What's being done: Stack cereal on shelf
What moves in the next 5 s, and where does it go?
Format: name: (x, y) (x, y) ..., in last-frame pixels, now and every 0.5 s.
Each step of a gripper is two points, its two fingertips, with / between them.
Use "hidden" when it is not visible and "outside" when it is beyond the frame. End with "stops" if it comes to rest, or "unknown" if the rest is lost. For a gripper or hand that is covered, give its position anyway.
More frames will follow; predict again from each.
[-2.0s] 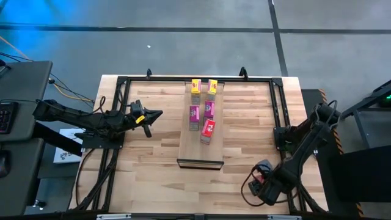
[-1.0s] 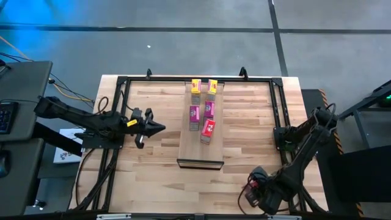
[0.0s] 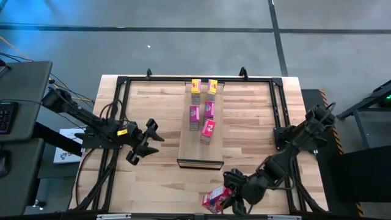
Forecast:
red cereal box: (217, 199) (208, 193) (199, 189) (194, 172) (192, 164) (188, 153) (181, 137) (180, 134) (189, 136) stops
robot's left gripper: (164, 141)/(159, 150) (183, 157)/(176, 170) (189, 166)/(183, 179) (190, 158)/(188, 169) (188, 159)/(187, 171) (189, 158)/(189, 166) (180, 140)/(180, 147) (176, 133)/(176, 140) (186, 137)/(188, 144) (188, 138)/(190, 144) (187, 137)/(191, 147)
robot's right gripper: (222, 203)/(222, 197) (214, 196)/(213, 190) (205, 194)/(203, 187) (198, 176)/(197, 169) (194, 167)/(194, 160) (195, 168)/(194, 159) (210, 165)/(209, 152) (227, 164)/(229, 149) (233, 161)/(237, 147) stops

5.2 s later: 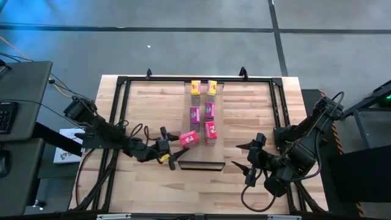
robot's left gripper: (186, 138)/(189, 148) (182, 137)/(184, 149) (172, 130)/(175, 141) (179, 131)/(179, 131) (180, 133)/(180, 133) (181, 140)/(181, 140) (181, 145)/(181, 145) (183, 152)/(183, 152) (172, 145)/(172, 145) (159, 131)/(159, 131) (154, 135)/(154, 135)
robot's right gripper: (232, 162)/(236, 148) (232, 162)/(236, 148) (232, 163)/(236, 148) (231, 164)/(235, 149) (231, 163)/(235, 149) (231, 163)/(235, 149) (231, 163)/(235, 149) (231, 164)/(235, 149) (231, 165)/(234, 150) (246, 150)/(247, 149) (244, 148)/(244, 148)

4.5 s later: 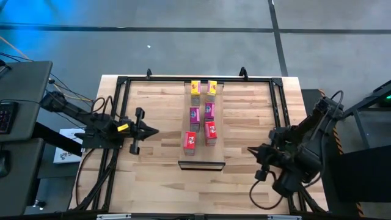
robot's left gripper: (159, 131)/(159, 131) (154, 135)/(154, 135) (154, 137)/(154, 137) (152, 134)/(152, 134) (155, 132)/(155, 132) (153, 133)/(153, 133) (153, 133)/(153, 133) (153, 133)/(153, 133) (148, 131)/(148, 131) (153, 133)/(153, 133) (153, 133)/(153, 133)
robot's right gripper: (247, 149)/(247, 149) (243, 149)/(243, 149) (238, 143)/(238, 143) (238, 143)/(238, 143) (238, 144)/(238, 144) (241, 141)/(241, 141) (242, 137)/(242, 137) (242, 137)/(242, 137) (241, 135)/(241, 135) (241, 128)/(241, 128) (241, 129)/(241, 129)

